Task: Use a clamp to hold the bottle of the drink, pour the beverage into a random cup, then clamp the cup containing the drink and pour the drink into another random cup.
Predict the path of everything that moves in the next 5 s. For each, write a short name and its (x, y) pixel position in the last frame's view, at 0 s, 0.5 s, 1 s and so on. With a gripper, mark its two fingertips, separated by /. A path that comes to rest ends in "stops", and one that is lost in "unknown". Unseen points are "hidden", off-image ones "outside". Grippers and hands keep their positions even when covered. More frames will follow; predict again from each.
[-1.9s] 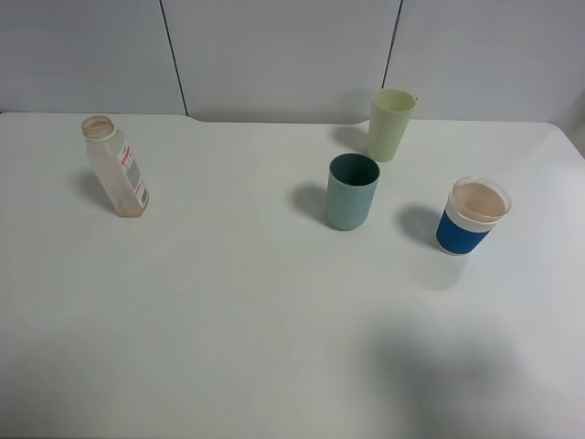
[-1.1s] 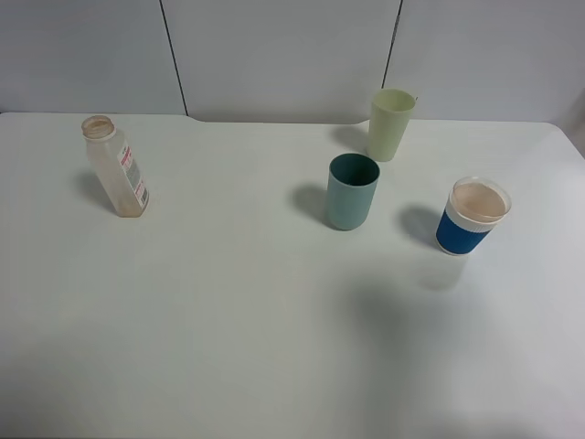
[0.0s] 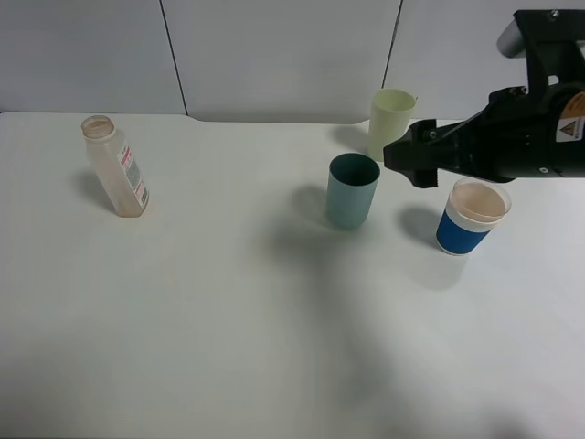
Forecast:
black gripper: (385, 158)/(388, 151) (357, 187)/(360, 180) (345, 203)/(349, 196) (342, 204)/(353, 192) (346, 199)/(363, 189) (348, 197)/(371, 188) (339, 204)/(375, 195) (331, 211)/(379, 202) (328, 211)/(382, 202) (319, 201)/(375, 190) (309, 193)/(368, 179)

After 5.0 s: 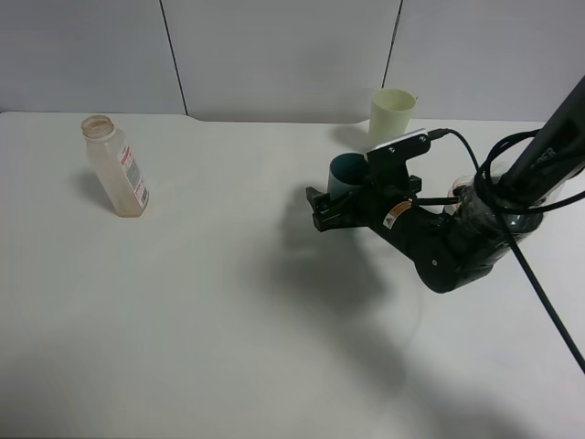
teal cup: (352, 191) (352, 191) (352, 191) (348, 190) (349, 171) (362, 127) (408, 110) (465, 108) (518, 100) (563, 91) (566, 76)
black gripper: (308, 193)/(367, 179) (308, 202)/(367, 180) (309, 205)/(368, 185) (316, 201)/(365, 185) (318, 184)/(365, 169) (324, 144)/(371, 129) (365, 126)/(410, 112) (418, 121)/(461, 107) (471, 113)/(511, 100) (516, 103)/(553, 90) (508, 87)/(549, 75)

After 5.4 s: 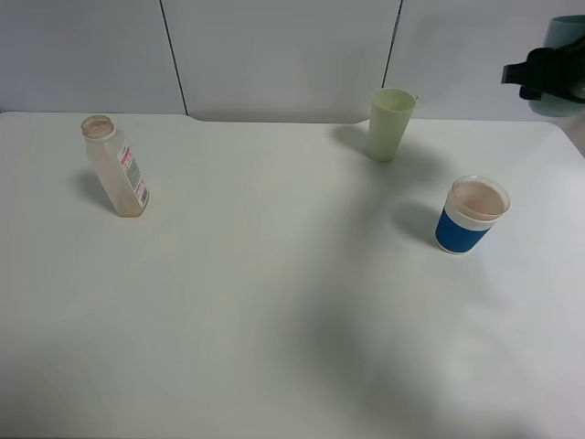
teal cup: (568, 66) (502, 59) (478, 59) (461, 58) (460, 56) stops
black gripper: (503, 75)/(547, 63) (441, 83)/(486, 71) (422, 91)/(463, 77) (409, 99)/(447, 82) (412, 102)/(449, 85) (415, 105)/(452, 88) (419, 108)/(454, 90) (424, 110)/(458, 92) (428, 112)/(461, 93) (432, 114)/(464, 94) (436, 116)/(466, 95)

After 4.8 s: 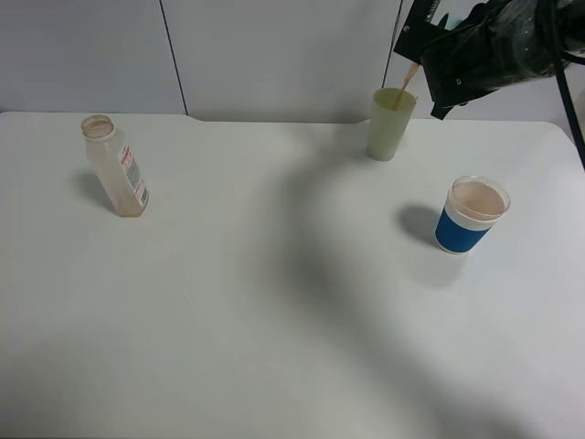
teal cup: (456, 54) (456, 54) (456, 54) (456, 55) (457, 55) (456, 54) (458, 52) (407, 47) (332, 40) (262, 51) (228, 107)
black gripper: (434, 115)/(465, 94) (438, 116)/(468, 95) (442, 117)/(471, 96) (446, 118)/(474, 97) (452, 119)/(479, 98) (445, 117)/(473, 96) (419, 99)/(454, 82) (361, 78)/(404, 63) (291, 59)/(341, 45) (227, 65)/(281, 48) (194, 133)/(246, 108)

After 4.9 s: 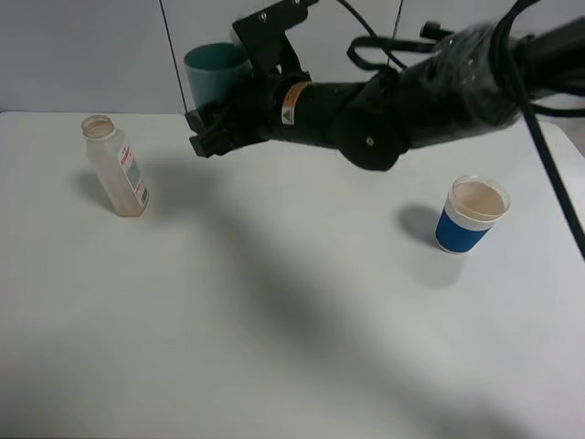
teal cup: (221, 91) (248, 157) (249, 190) (251, 207) stops
black gripper: (187, 118)/(240, 92) (214, 180)/(266, 156) (218, 209)/(268, 186) (222, 225)/(271, 202) (223, 229)/(271, 205) (220, 235)/(275, 204) (223, 219)/(284, 185) (240, 156)/(299, 129) (337, 86)/(375, 67) outside outside

